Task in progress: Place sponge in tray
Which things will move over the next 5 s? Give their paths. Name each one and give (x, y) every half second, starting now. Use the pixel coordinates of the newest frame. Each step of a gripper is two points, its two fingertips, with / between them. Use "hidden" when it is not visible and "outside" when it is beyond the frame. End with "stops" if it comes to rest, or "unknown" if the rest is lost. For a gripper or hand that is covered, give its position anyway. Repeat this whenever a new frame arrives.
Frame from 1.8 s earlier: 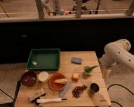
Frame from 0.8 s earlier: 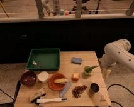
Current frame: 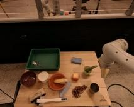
robot's right gripper: (102, 77)/(99, 62) (99, 75)/(95, 61) (94, 73)/(91, 59) (91, 71)/(88, 58) (89, 70)/(87, 58) (87, 69)/(85, 57) (85, 68)/(83, 57) (83, 68)/(81, 57) (82, 68)/(80, 57) (81, 68)/(80, 57) (81, 67)/(79, 57)

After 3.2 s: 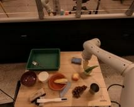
robot's right gripper: (84, 68)/(82, 57) (82, 68)/(80, 57) (81, 68)/(80, 57) (81, 67)/(79, 57) (80, 67)/(79, 57) (80, 67)/(79, 57) (80, 67)/(79, 57) (80, 68)/(79, 58) stops

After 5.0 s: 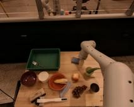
blue sponge: (76, 61) (76, 61) (76, 62) (76, 62) (76, 63) (76, 63) (76, 63) (76, 64) (76, 64) stops
robot's right gripper: (80, 68)/(79, 58) (80, 68)/(79, 59) (80, 66)/(80, 61) (82, 64)/(82, 63) (82, 65)/(82, 61) (82, 65)/(81, 61) (81, 63)/(80, 61) (80, 65)/(79, 59) (80, 69)/(78, 59) (80, 70)/(78, 59) (81, 71)/(79, 61)

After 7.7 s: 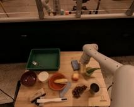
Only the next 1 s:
robot's right gripper: (81, 73)/(80, 63) (80, 73)/(78, 62) (79, 72)/(77, 61)

